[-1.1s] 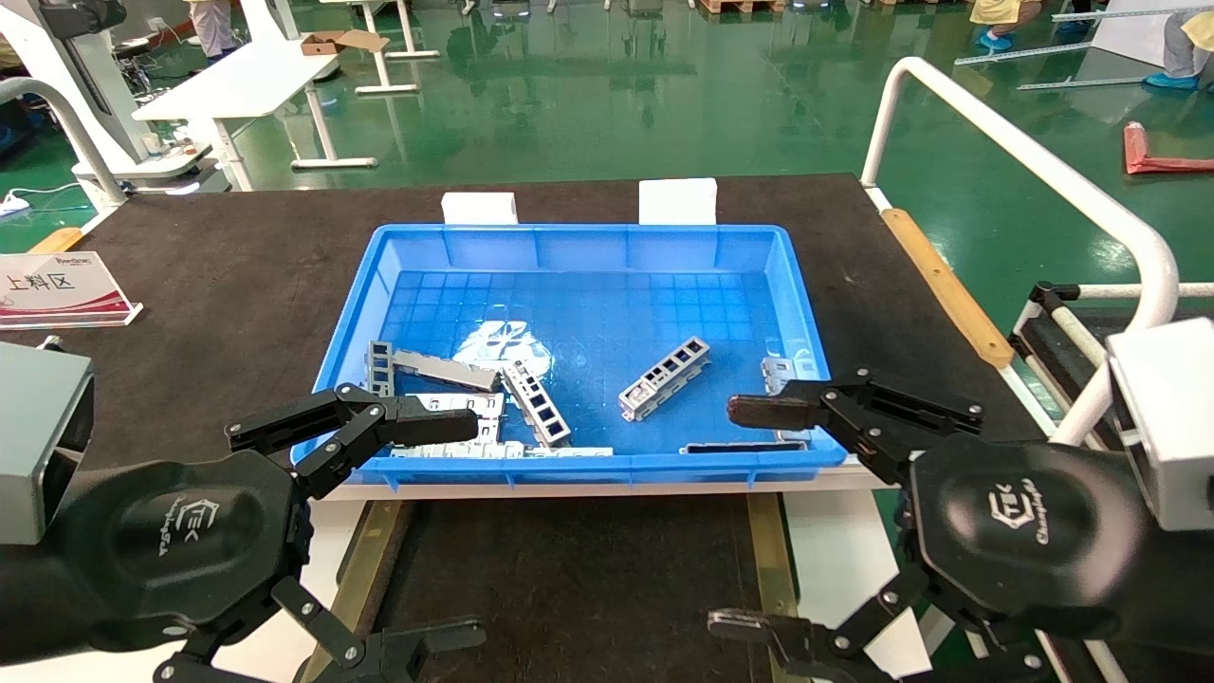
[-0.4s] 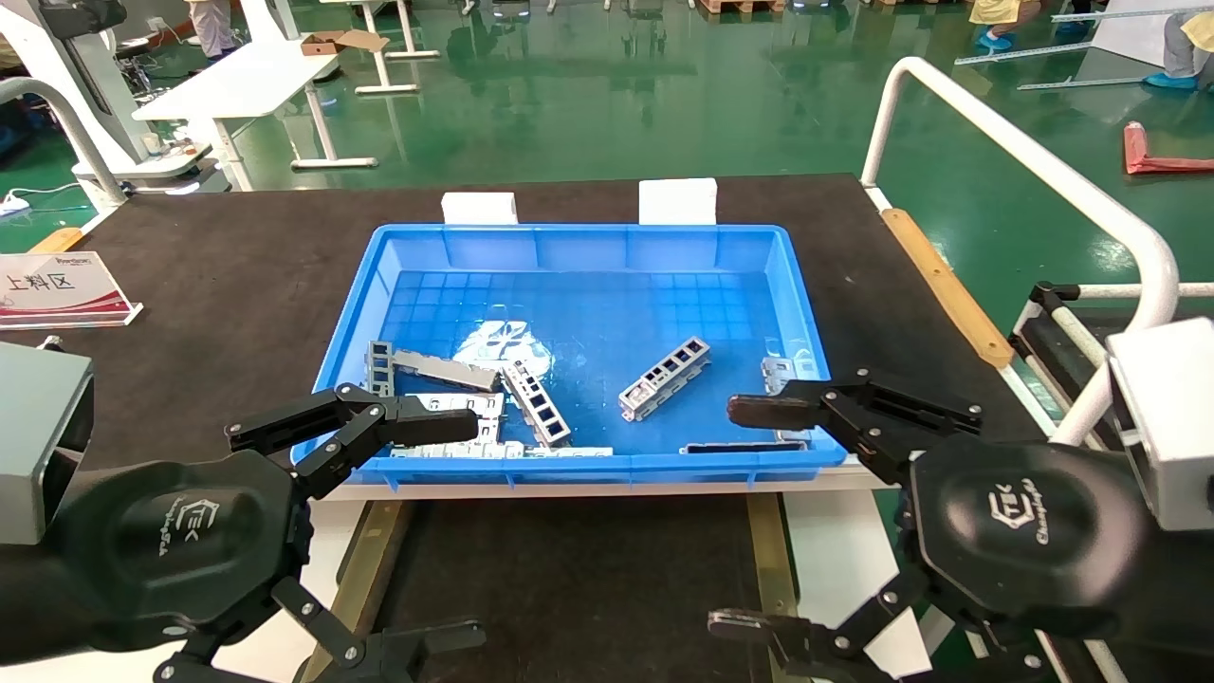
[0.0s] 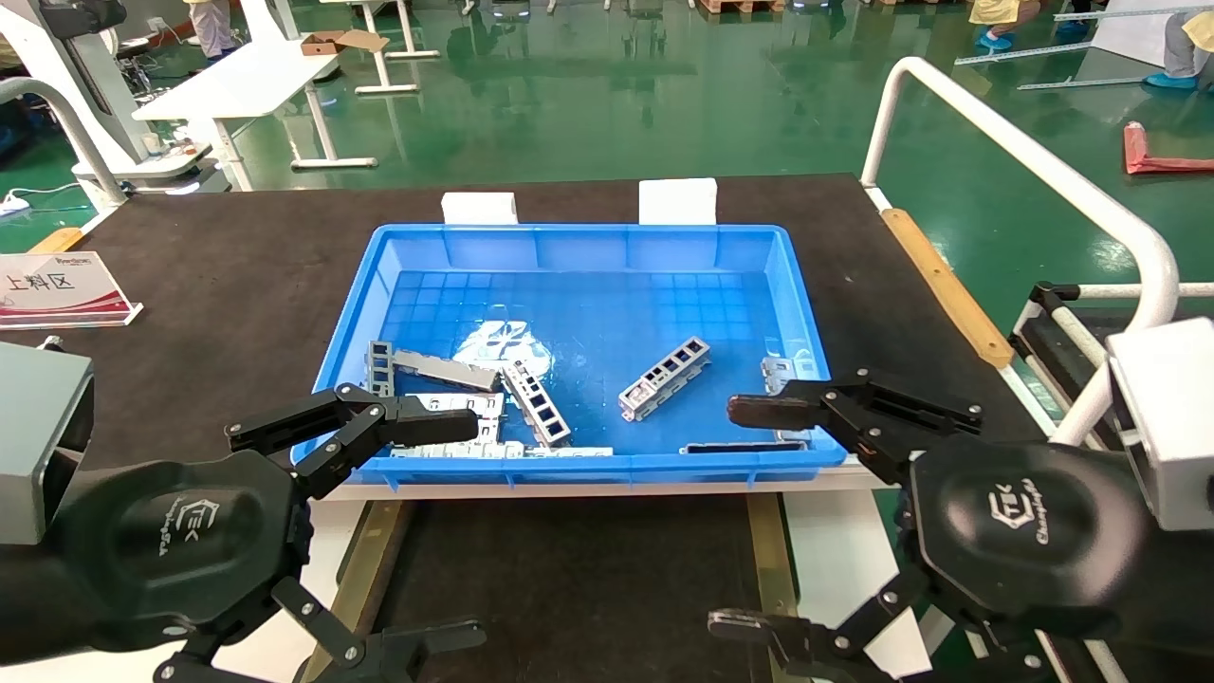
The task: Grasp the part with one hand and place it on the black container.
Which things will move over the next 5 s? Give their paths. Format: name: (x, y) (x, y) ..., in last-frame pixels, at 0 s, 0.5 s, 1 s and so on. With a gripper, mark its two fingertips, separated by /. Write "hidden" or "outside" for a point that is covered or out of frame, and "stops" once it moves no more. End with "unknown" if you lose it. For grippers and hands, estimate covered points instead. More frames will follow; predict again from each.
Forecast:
grey slotted metal part: (664, 378) (664, 378) (664, 378) (664, 378) (664, 378) (664, 378) (664, 378) (664, 377) (662, 373) (667, 351) (698, 344)
robot's left gripper: (409, 608)/(418, 434) (478, 563)/(472, 419) (577, 431)/(549, 343) (635, 360)/(595, 300) (659, 369)/(617, 318) (655, 394)/(611, 345) (649, 400)/(605, 355) (641, 400)/(602, 363) (636, 394)/(614, 373) (635, 374)/(625, 364) (661, 356)/(652, 346)
robot's right gripper: (737, 595)/(746, 431) (737, 595)/(746, 431) (737, 595)/(746, 431) (737, 595)/(746, 431) (737, 595)/(746, 431) (737, 595)/(746, 431) (736, 594)/(745, 431) (726, 576)/(735, 442) (712, 540)/(718, 467) (708, 511)/(710, 492) (708, 505)/(709, 497)

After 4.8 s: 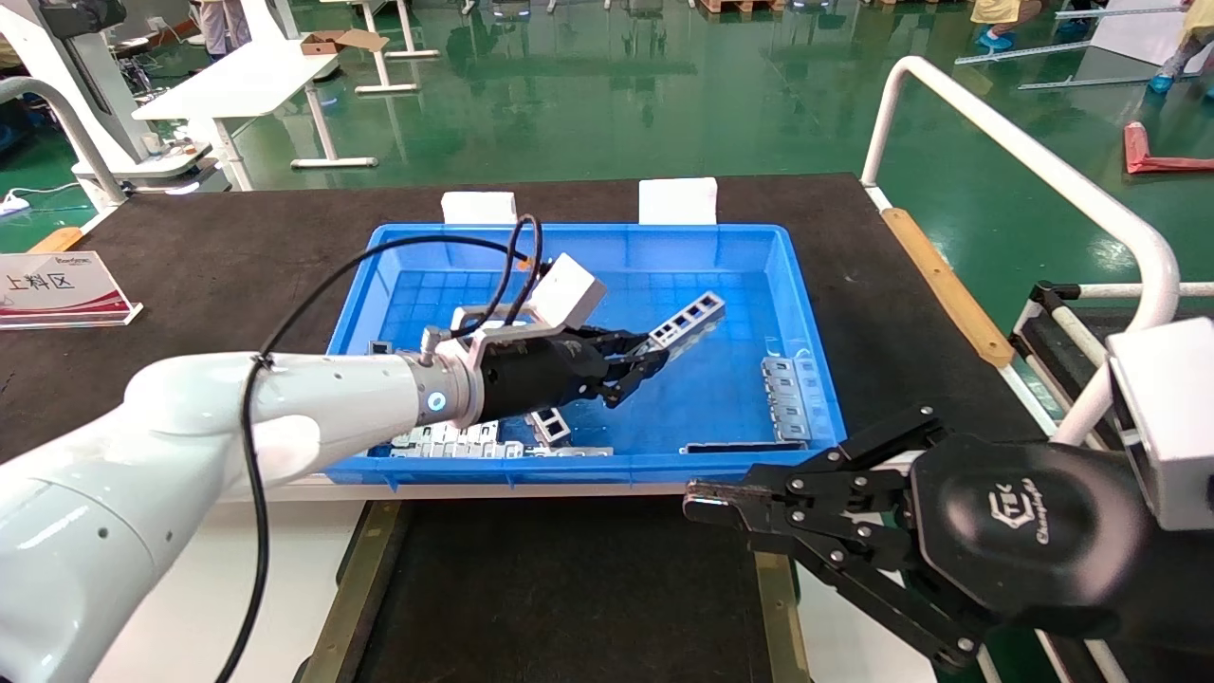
grey slotted metal part: (677, 332) (723, 359) (694, 445) (665, 532) (635, 619) (623, 576) (614, 552) (607, 551) (610, 559) (622, 573) (622, 573)
robot's left gripper: (648, 357)/(638, 348) (670, 382)/(663, 369) (639, 511)/(634, 493) (604, 654)/(597, 637) (601, 647)/(591, 638) (604, 604)/(593, 601) (600, 578)/(588, 579) (597, 580)/(586, 583) (599, 587)/(588, 591) (608, 586)/(587, 589) (626, 621)/(584, 603)
robot's right gripper: (708, 506)/(709, 497) (708, 505)/(709, 497) (708, 505)/(709, 497) (708, 505)/(709, 497) (708, 505)/(709, 497) (708, 505)/(709, 497) (708, 505)/(709, 497) (708, 505)/(709, 497) (708, 506)/(709, 496) (709, 525)/(713, 479) (719, 563)/(728, 450)

